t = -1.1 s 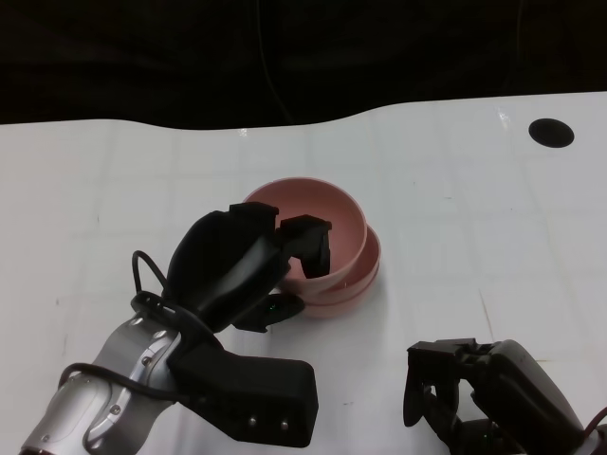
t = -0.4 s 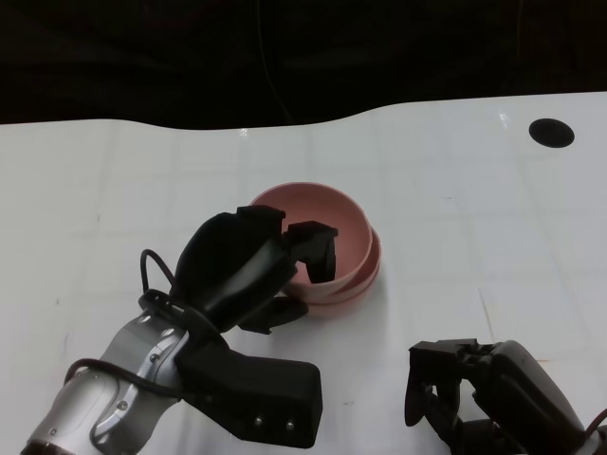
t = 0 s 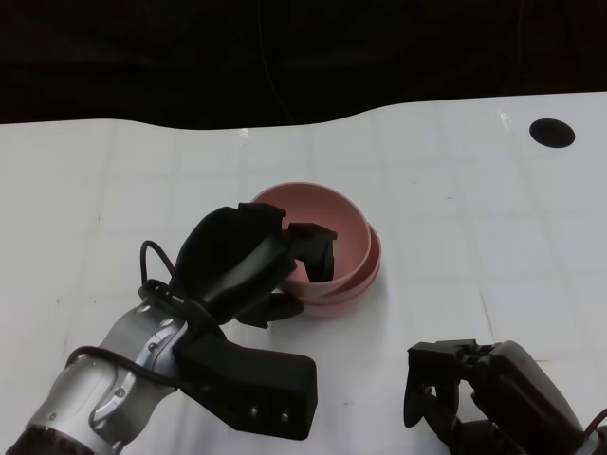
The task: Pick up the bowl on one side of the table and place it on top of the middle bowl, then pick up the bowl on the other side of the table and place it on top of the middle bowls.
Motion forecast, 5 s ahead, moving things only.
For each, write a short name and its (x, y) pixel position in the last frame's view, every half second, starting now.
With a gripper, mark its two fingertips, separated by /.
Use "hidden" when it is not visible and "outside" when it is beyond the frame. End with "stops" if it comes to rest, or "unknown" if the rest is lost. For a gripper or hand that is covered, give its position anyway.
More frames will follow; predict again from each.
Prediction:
pink bowl: (309, 240) (311, 235) (322, 229) (325, 230) (326, 233) (323, 235) (320, 238) (319, 244) (317, 251) stops
left gripper: (303, 305)/(321, 280) (303, 299)/(325, 273) (315, 293)/(339, 267) (318, 293)/(340, 267) (319, 294)/(343, 266) (317, 295)/(343, 266) (317, 297)/(345, 267) (325, 303)/(351, 258) (336, 310)/(358, 247) (338, 317)/(357, 242) (332, 330)/(350, 250)

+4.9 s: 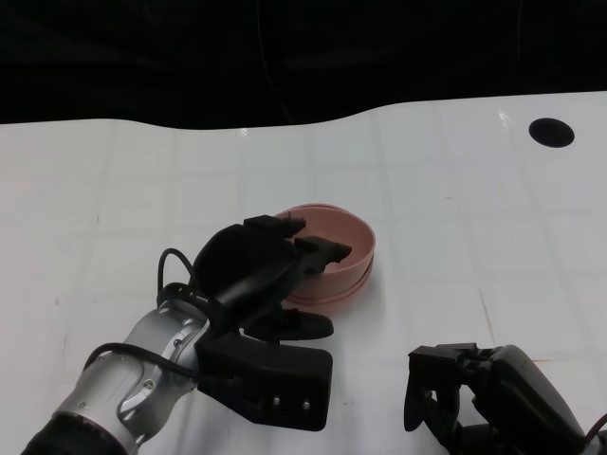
left gripper: (333, 327)/(351, 249) (328, 341)/(345, 252) (325, 328)/(340, 240) (310, 295)/(323, 215) (236, 308)/(247, 243) (170, 389)/(159, 333) (144, 446)/(131, 380) (155, 441)/(143, 376) stops
right gripper: (424, 402)/(409, 430) (424, 402)/(409, 431) (425, 402)/(410, 431) (426, 401)/(412, 429) (430, 399)/(415, 428) (440, 399)/(426, 427) (452, 388)/(438, 412) (460, 372)/(448, 388) (461, 367)/(451, 378) (459, 370)/(449, 381) (458, 373)/(448, 384)

